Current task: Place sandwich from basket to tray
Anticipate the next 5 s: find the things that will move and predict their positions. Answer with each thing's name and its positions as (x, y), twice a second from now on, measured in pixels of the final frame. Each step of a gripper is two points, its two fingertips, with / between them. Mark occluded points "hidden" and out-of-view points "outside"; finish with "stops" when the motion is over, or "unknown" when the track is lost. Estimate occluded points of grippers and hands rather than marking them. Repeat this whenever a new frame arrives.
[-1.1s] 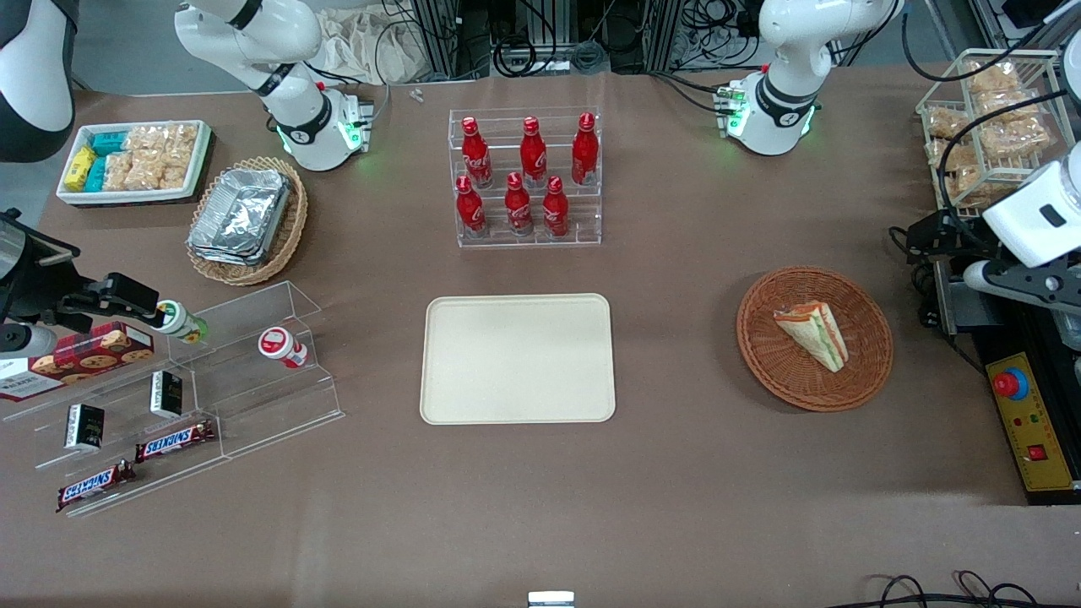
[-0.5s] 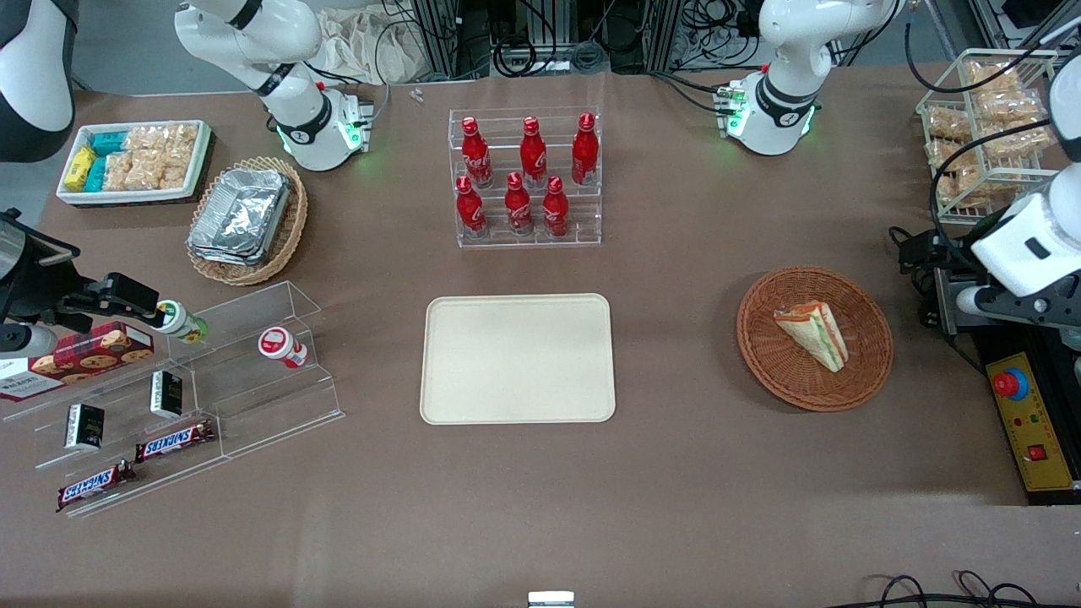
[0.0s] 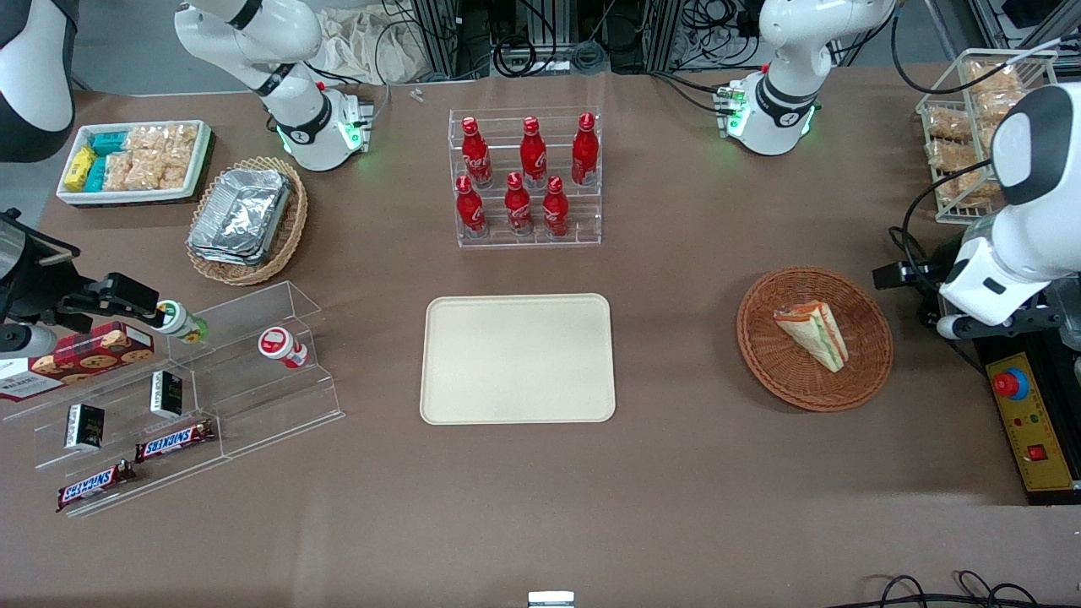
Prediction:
triangular sandwich: (814, 333) (814, 333) (814, 333) (814, 333) (814, 333) (818, 336) (822, 339) (851, 321) (850, 305) (674, 341) (616, 362)
gripper: (879, 286)/(939, 278) (863, 312)/(910, 290) (846, 325)/(881, 295) (817, 336)/(848, 305) (811, 330)/(840, 301) (804, 330)/(831, 302) (813, 334)/(824, 321) (854, 313)/(862, 305) (835, 282)/(847, 276) (657, 311)/(669, 310) (607, 347)/(617, 346)

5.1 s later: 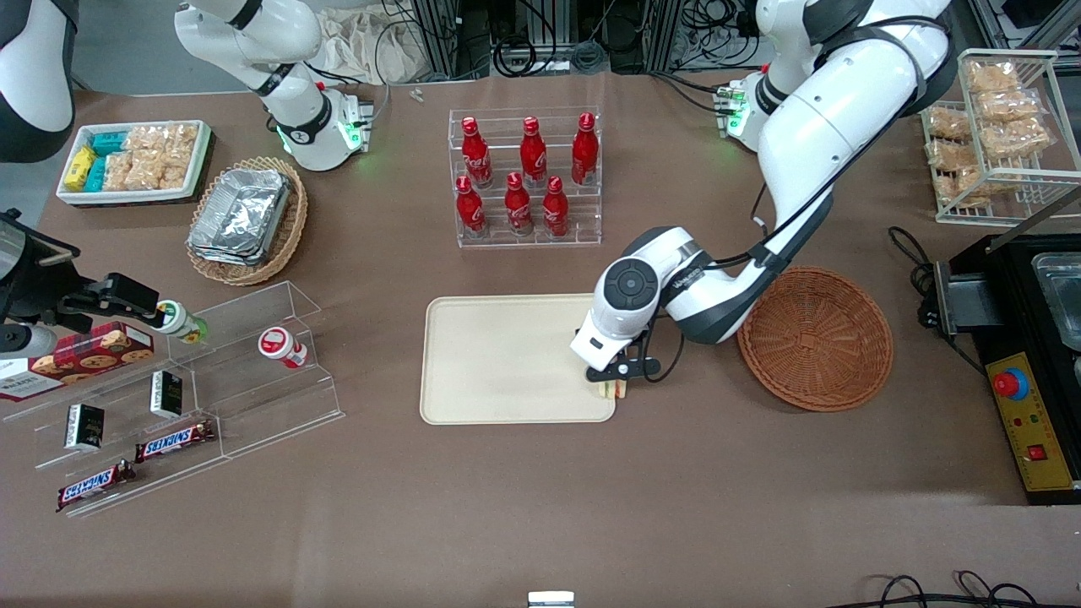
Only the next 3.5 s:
gripper: (603, 347)/(613, 346) (588, 350)/(597, 349) (582, 351)/(600, 349) (579, 368)/(625, 359) (643, 357)/(698, 343) (786, 307)/(852, 308) (877, 284)/(944, 297) (883, 280)/(949, 296)

